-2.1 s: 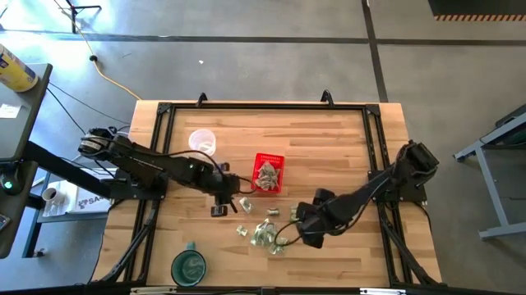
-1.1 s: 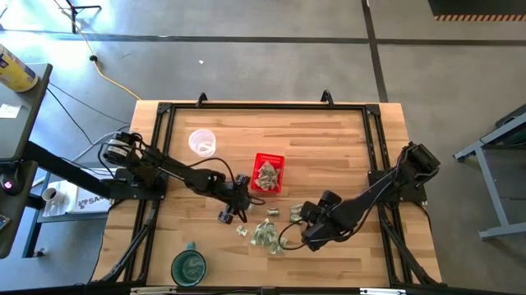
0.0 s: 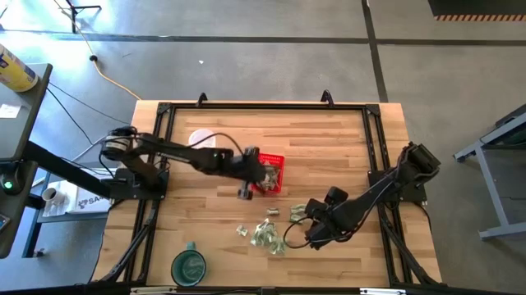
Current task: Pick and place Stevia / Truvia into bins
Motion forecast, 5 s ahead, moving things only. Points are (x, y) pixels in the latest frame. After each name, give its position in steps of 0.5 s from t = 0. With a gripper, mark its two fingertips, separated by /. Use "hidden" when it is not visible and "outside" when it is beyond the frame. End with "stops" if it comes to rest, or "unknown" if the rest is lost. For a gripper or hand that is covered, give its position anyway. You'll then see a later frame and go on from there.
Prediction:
robot's left gripper: (264, 176)/(264, 177) (252, 172)/(251, 191) (240, 182)/(241, 196) (235, 184)/(236, 199) (234, 185)/(235, 198) (225, 187)/(226, 199) (214, 193)/(215, 204) (236, 214)/(230, 227) (244, 225)/(237, 239) (248, 227)/(245, 233) (258, 199)/(258, 200)
robot's right gripper: (316, 219)/(324, 205) (317, 231)/(320, 215) (315, 227)/(322, 213) (316, 231)/(319, 216) (321, 224)/(322, 217) (292, 192)/(292, 192) (268, 178)/(273, 172) (285, 217)/(290, 205) (301, 210)/(307, 196) (301, 208)/(308, 194) (306, 205)/(313, 192)

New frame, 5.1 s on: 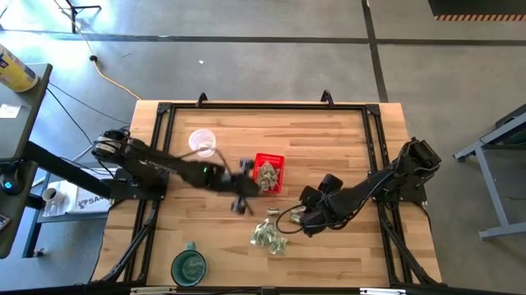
green sweetener packet: (298, 210) (298, 210) (297, 210) (295, 204) (293, 199) (291, 193) hidden hidden hidden (262, 173) (265, 172)
robot's left gripper: (261, 187)/(261, 188) (256, 167)/(255, 178) (228, 186)/(230, 195) (224, 193)/(225, 198) (224, 192)/(224, 197) (225, 193)/(226, 198) (223, 201)/(224, 206) (222, 199)/(223, 204) (222, 199)/(223, 205) (226, 199)/(227, 205) (252, 207)/(251, 216)
robot's right gripper: (308, 203)/(316, 191) (306, 226)/(310, 212) (303, 211)/(304, 198) (294, 214)/(293, 202) (298, 205)/(298, 202) (268, 179)/(268, 179) (287, 198)/(290, 187) (291, 201)/(292, 192) (292, 200)/(292, 200) (268, 173)/(270, 169) (292, 200)/(298, 184)

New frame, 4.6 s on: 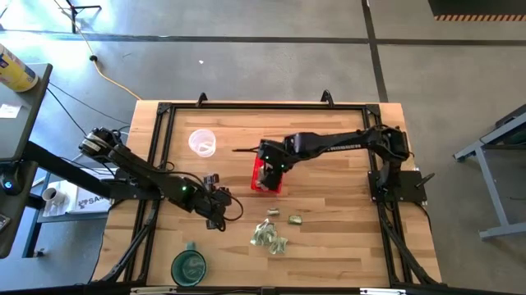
green sweetener packet: (273, 211) (273, 211) (273, 211) hidden hidden (270, 179) stops
green sweetener packet: (295, 220) (295, 220) (295, 220) (295, 220) (295, 220) hidden hidden hidden hidden hidden (266, 177)
robot's left gripper: (228, 200)/(228, 205) (256, 205)/(255, 216) (273, 209)/(269, 222) (276, 210)/(274, 218) (274, 201)/(273, 203) (266, 173)/(266, 180) (242, 168)/(245, 183) (223, 173)/(225, 182) (211, 176)/(214, 184) (232, 190)/(232, 202) (248, 210)/(249, 224)
robot's right gripper: (268, 176)/(273, 169) (300, 205)/(307, 189) (320, 215)/(332, 202) (317, 212)/(329, 199) (317, 209)/(328, 196) (301, 222)/(305, 205) (295, 229)/(296, 212) (295, 225)/(295, 219) (273, 191)/(273, 190) (265, 182)/(272, 171) (287, 213)/(298, 199)

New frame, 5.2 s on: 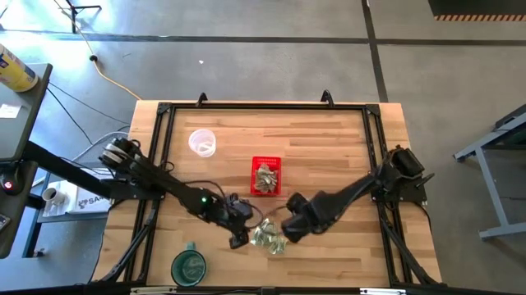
green sweetener packet: (279, 245) (279, 245) (279, 245) (279, 245) (279, 245) (279, 245) hidden hidden hidden (281, 227) (281, 227)
green sweetener packet: (264, 228) (264, 228) (264, 228) (264, 228) (264, 228) (264, 228) (263, 226) (262, 225) hidden hidden (261, 213)
green sweetener packet: (268, 235) (268, 235) (268, 235) (268, 235) (268, 235) (268, 235) (268, 233) (267, 231) hidden hidden (270, 220)
robot's left gripper: (248, 219)/(251, 232) (251, 230)/(259, 239) (251, 232)/(255, 236) (248, 226)/(249, 228) (266, 180)/(267, 184) (244, 189)/(247, 202) (225, 211)/(227, 220) (218, 217)/(221, 224) (218, 215)/(221, 223) (217, 216)/(220, 224) (223, 221)/(226, 228)
robot's right gripper: (295, 222)/(308, 210) (309, 225)/(321, 211) (313, 230)/(325, 216) (313, 230)/(326, 216) (312, 239)/(324, 225) (293, 256)/(297, 238) (289, 257)/(283, 239) (285, 249)/(279, 237) (287, 235)/(287, 235) (269, 187)/(269, 186) (275, 196)/(276, 180)

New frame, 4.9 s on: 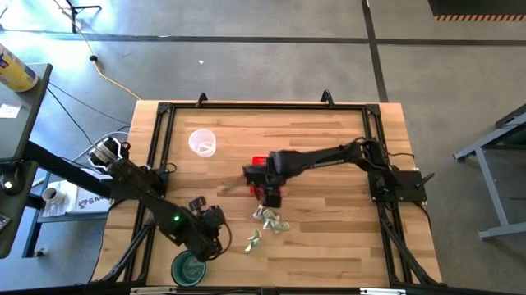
green sweetener packet: (252, 242) (252, 242) (252, 242) (252, 242) hidden hidden (243, 222) hidden hidden hidden (263, 169)
robot's left gripper: (219, 220)/(222, 228) (246, 236)/(252, 249) (243, 244)/(251, 256) (244, 238)/(248, 244) (233, 233)/(234, 235) (260, 195)/(260, 196) (250, 180)/(254, 193) (240, 215)/(239, 231) (244, 218)/(243, 228) (248, 202)/(248, 203) (257, 166)/(259, 175)
robot's right gripper: (269, 192)/(271, 178) (294, 227)/(297, 205) (299, 229)/(308, 209) (300, 227)/(309, 207) (304, 231)/(313, 211) (315, 250)/(327, 230) (314, 249)/(327, 230) (315, 246)/(326, 226) (315, 242)/(327, 223) (307, 227)/(319, 211) (306, 233)/(316, 217)

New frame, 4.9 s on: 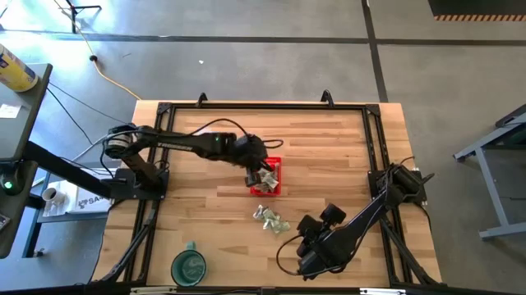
green sweetener packet: (281, 227) (281, 227) hidden hidden hidden hidden hidden (272, 177) stops
green sweetener packet: (261, 213) (261, 213) (261, 213) (261, 213) (261, 213) (261, 213) (261, 213) (261, 213) hidden hidden (270, 179)
robot's left gripper: (263, 163)/(264, 169) (235, 190)/(235, 202) (207, 209)/(210, 218) (205, 211)/(208, 220) (205, 211)/(208, 220) (207, 208)/(210, 217) (230, 215)/(232, 224) (251, 208)/(258, 218) (255, 208)/(259, 214) (251, 222)/(252, 223) (263, 173)/(267, 182)
robot's right gripper: (309, 232)/(320, 217) (296, 231)/(300, 214) (287, 238)/(285, 220) (284, 236)/(283, 220) (291, 222)/(291, 222) (277, 177)/(279, 175) (278, 190)/(285, 176) (303, 208)/(313, 195) (304, 207)/(314, 194) (308, 205)/(318, 192) (303, 231)/(311, 215)

